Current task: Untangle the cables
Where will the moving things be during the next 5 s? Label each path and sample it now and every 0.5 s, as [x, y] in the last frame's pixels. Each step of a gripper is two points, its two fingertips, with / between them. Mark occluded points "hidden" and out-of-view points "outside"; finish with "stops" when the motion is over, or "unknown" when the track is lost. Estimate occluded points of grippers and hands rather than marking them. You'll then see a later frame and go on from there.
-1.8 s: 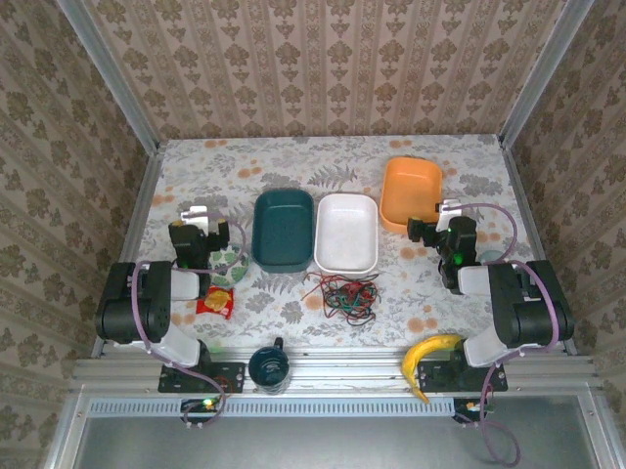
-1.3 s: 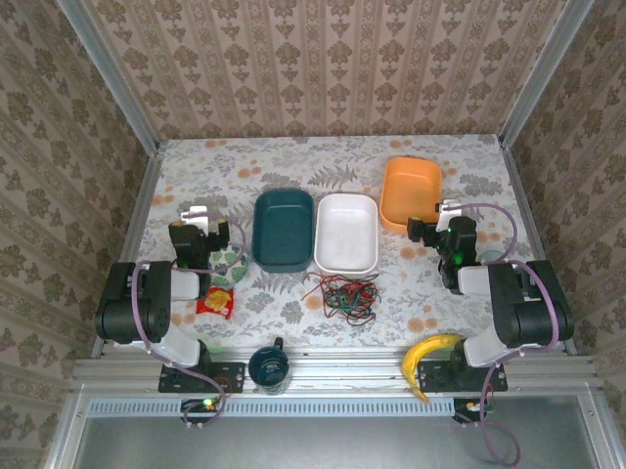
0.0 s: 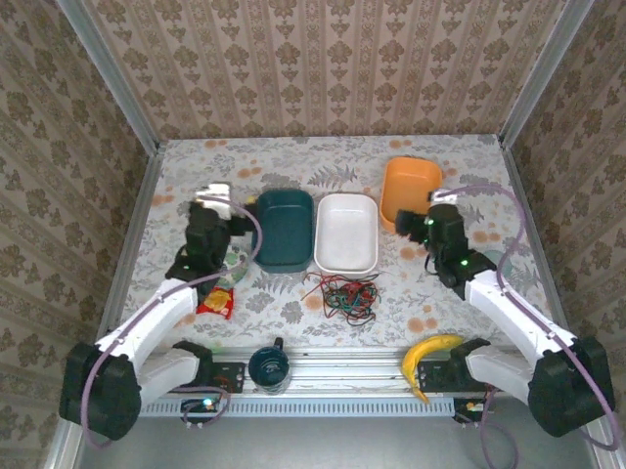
white tray: [346, 234] [345, 232] [344, 230] [344, 210] [343, 190] [343, 190] [344, 190] [346, 189] [351, 189] stops
dark teal tray: [283, 231] [282, 231] [280, 231] [279, 231] [278, 231] [279, 229] [282, 225] [284, 202] [291, 187] stops
robot's left gripper: [210, 197]/[248, 197] [285, 234]/[316, 248] [246, 233]/[282, 233] [218, 235]/[253, 226] [224, 245]/[256, 237] [233, 238]/[261, 231] [251, 227]/[254, 227] [253, 186]/[253, 186] [260, 181]/[277, 182] [299, 207]/[326, 225] [334, 273]/[350, 299]
robot's right gripper: [406, 211]/[436, 215] [374, 247]/[396, 247] [374, 250]/[379, 250] [368, 227]/[370, 227] [371, 200]/[376, 201] [366, 194]/[381, 196] [379, 207]/[394, 210] [383, 212]/[398, 214] [376, 224]/[392, 225] [361, 284]/[379, 279] [370, 293]/[375, 292]

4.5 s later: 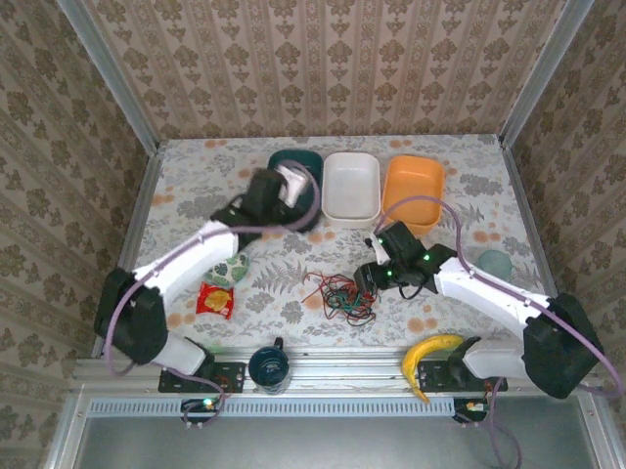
red cable: [348, 292] [353, 289] [356, 280] [358, 260] [369, 246] [365, 228] [381, 211] [416, 190] [444, 153] [459, 124] [433, 145]
red cable: [346, 295] [352, 293] [354, 285] [353, 268] stops
red cable: [344, 295] [350, 295] [351, 289] [348, 275] [355, 270] [351, 273] stops
black cable: [352, 298] [356, 295] [357, 284] [356, 263] [361, 260] [354, 262] [354, 261] [357, 261] stops
green cable: [348, 300] [352, 298] [353, 289] [351, 270] [358, 266] [351, 271] [350, 272] [353, 272] stops
robot's left gripper: [285, 198]/[314, 211] [334, 271]/[350, 299] [333, 262]/[349, 280] [329, 263]/[331, 265] [343, 250]/[344, 251] [316, 265]/[326, 272] [312, 262]/[328, 272] stops
robot's right gripper: [359, 280]/[377, 276] [369, 292]/[377, 291] [376, 267]/[377, 267] [378, 238]/[379, 238] [404, 219]/[404, 219] [392, 203]/[393, 203] [403, 191]/[404, 191] [458, 161]/[459, 161] [503, 126]/[504, 126] [499, 101]/[500, 101] [470, 110]/[471, 110]

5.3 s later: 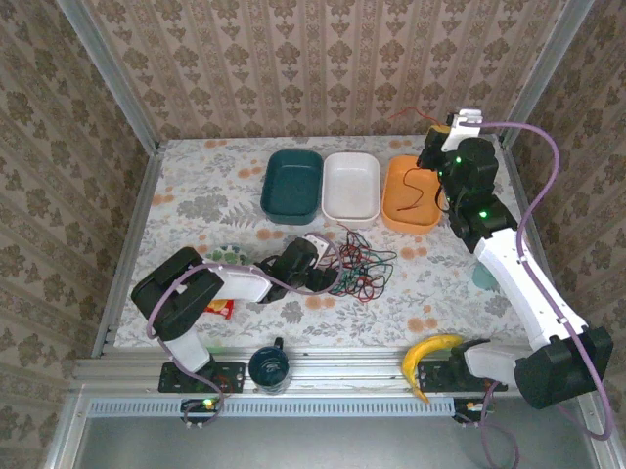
red cable: [417, 159] [409, 185] [405, 197] stops
robot's left gripper: [310, 260]/[332, 272] [310, 260]/[333, 272] [308, 261]/[331, 273] [307, 260]/[330, 273] [305, 260]/[329, 273] [306, 260]/[329, 272] [306, 260]/[329, 272] [310, 253]/[335, 267] [323, 255]/[347, 273] [342, 247]/[361, 262] [342, 256]/[343, 256]
robot's right gripper: [437, 127]/[438, 127] [427, 162]/[428, 163] [430, 183]/[431, 183] [415, 190]/[428, 197] [419, 185]/[435, 192] [365, 232]/[380, 233] [353, 244]/[367, 243] [360, 255]/[375, 253] [361, 253]/[376, 252] [368, 244]/[384, 244] [363, 250]/[378, 250]

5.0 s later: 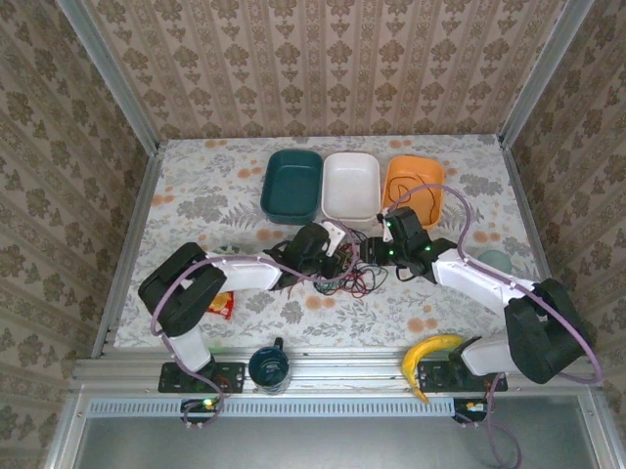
red cable: [348, 264] [342, 266] [341, 266] [341, 266] [341, 266] [345, 262] [354, 254] [362, 246] [363, 250] [364, 256] [366, 257]
green cable: [343, 272] [338, 275] [336, 276] [335, 278] [335, 278] [334, 276] [332, 273] stops
robot's left gripper: [342, 256]/[343, 256] [340, 257]/[341, 257] [335, 257]/[336, 257] [333, 259]/[334, 260] [333, 260]/[334, 260] [324, 256]/[324, 256] [314, 255]/[315, 255] [311, 256]/[312, 256] [308, 259]/[308, 259] [311, 261]/[312, 261] [314, 261]/[315, 262]
robot's right gripper: [363, 250]/[378, 250] [350, 263]/[362, 262] [356, 254]/[369, 255] [353, 256]/[364, 257] [345, 257]/[354, 257] [352, 255]/[353, 255] [373, 238]/[374, 238] [401, 223]/[402, 223] [421, 231]/[421, 232] [403, 250]/[416, 256] [398, 236]/[411, 240]

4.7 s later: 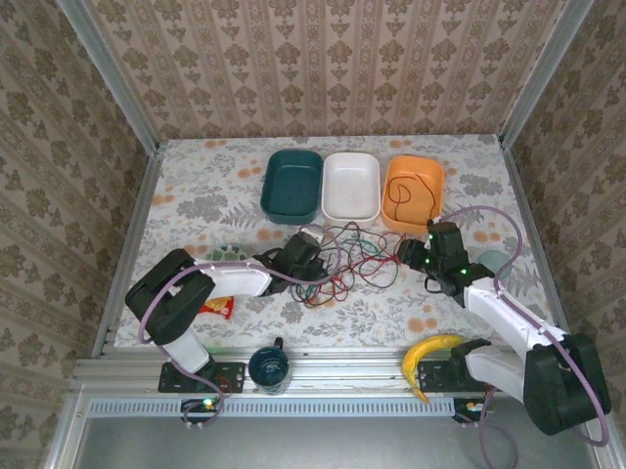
red cable: [364, 256] [368, 258] [370, 258] [369, 260] [369, 261] [371, 262] [372, 262] [372, 262] [373, 260] [391, 222] [417, 189]
red cable: [346, 275] [349, 276] [351, 276] [351, 276] [351, 277] [353, 277] [353, 277] [353, 277] [353, 277] [360, 273] [364, 271]
robot's right gripper: [403, 248]/[416, 252] [395, 237]/[407, 241] [392, 232]/[405, 235] [392, 241]/[405, 243] [394, 249]/[407, 252] [398, 255]/[411, 258] [401, 258]/[409, 260] [401, 265]/[407, 266] [402, 255]/[403, 256] [427, 201]/[428, 201] [468, 157]/[469, 157]

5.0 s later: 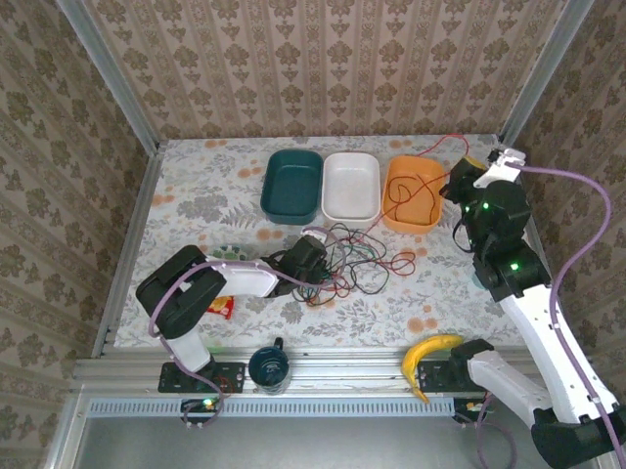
red cable: [414, 190] [463, 174] [442, 173] [439, 165] [445, 160] [435, 177] [417, 201] stops
robot's right gripper: [464, 158]/[465, 158] [502, 151]/[503, 152] [486, 141]/[486, 141] [474, 138]/[475, 139] [488, 135]/[489, 135] [460, 183]/[461, 184] [438, 195]/[439, 195] [427, 187]/[441, 196] [397, 229]/[412, 234] [371, 264]/[385, 264] [380, 259]/[381, 259]

